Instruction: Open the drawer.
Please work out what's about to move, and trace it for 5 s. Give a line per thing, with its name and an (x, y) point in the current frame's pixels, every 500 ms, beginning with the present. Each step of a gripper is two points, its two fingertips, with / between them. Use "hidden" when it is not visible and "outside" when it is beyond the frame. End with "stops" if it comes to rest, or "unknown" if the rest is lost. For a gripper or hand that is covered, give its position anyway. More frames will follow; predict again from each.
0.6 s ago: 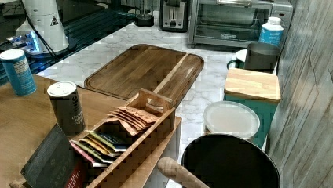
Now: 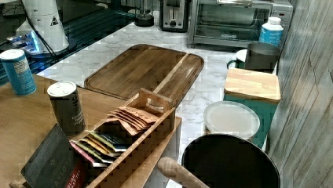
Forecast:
black robot gripper: outside outside outside (122, 60)/(149, 49) (113, 72)/(140, 61) (110, 84)/(134, 73) (112, 92)/(133, 81) (114, 96)/(135, 85) (116, 103)/(135, 93) (115, 111)/(136, 101) (117, 110)/(139, 100)

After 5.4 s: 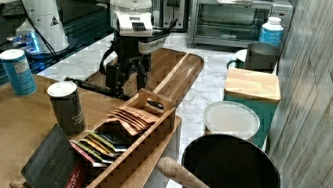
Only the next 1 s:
wooden drawer with black handle: (63, 135) (78, 123) (103, 103)
black robot gripper: (120, 107)/(142, 98) (127, 96)/(148, 87) (141, 82)/(159, 75)

